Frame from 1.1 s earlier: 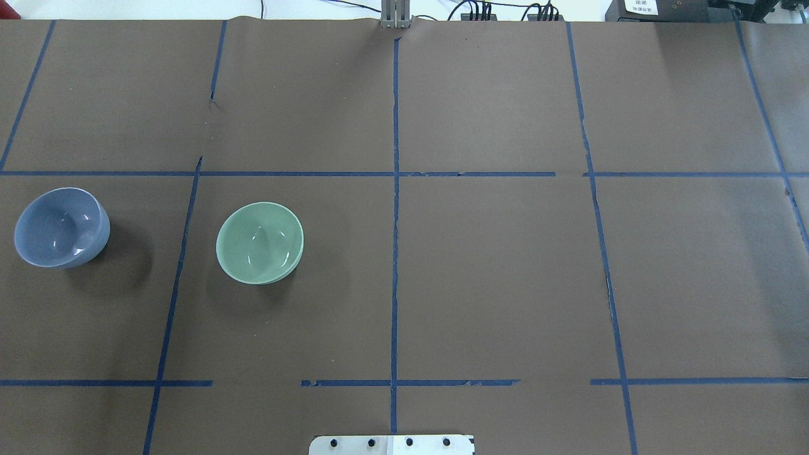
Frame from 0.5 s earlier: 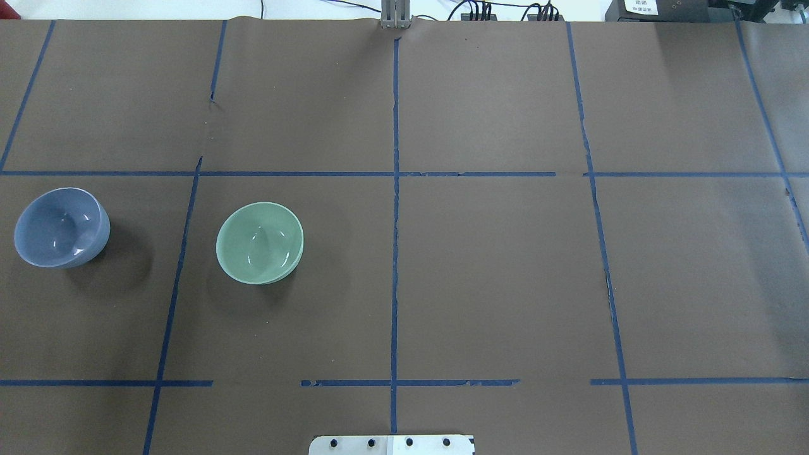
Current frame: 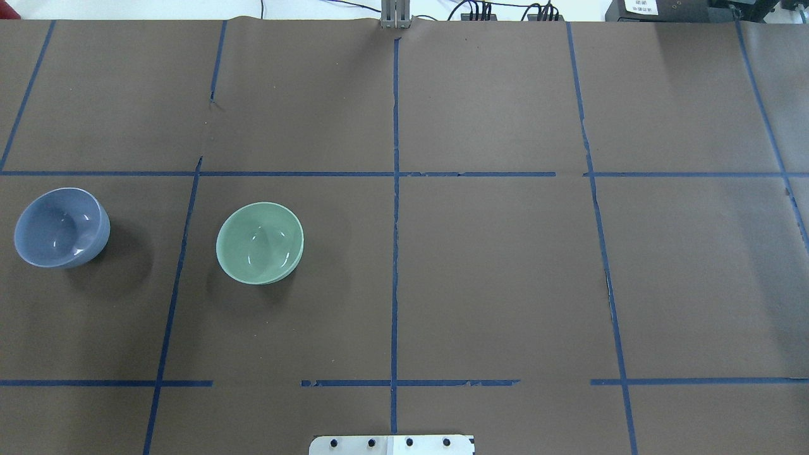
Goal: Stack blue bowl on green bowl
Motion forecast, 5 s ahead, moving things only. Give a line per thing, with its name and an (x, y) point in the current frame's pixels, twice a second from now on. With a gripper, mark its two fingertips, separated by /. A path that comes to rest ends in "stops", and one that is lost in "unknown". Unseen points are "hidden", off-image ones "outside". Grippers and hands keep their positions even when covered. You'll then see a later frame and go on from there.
blue bowl: (62, 227) (62, 227) (62, 227) (64, 229) (71, 228) (83, 212) (136, 196) (188, 199) (217, 210) (246, 222) (253, 230)
black robot gripper: outside outside (37, 229)/(9, 233) (35, 232)/(14, 234) (36, 233)/(25, 234) (44, 218)/(33, 220) (96, 208)/(86, 211) (150, 214)/(140, 216) (180, 225)/(171, 227) (211, 236)/(202, 237) (223, 240)/(202, 246)

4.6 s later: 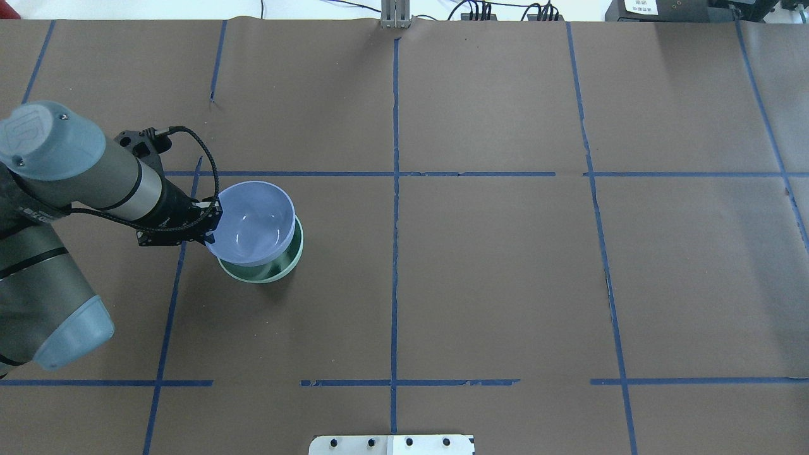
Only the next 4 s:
blue bowl: (250, 224) (253, 231) (256, 237) stops
black robot gripper: (215, 238)/(206, 239) (224, 240)/(201, 247) (233, 243)/(196, 256) (206, 227)/(160, 240) outside outside outside outside outside

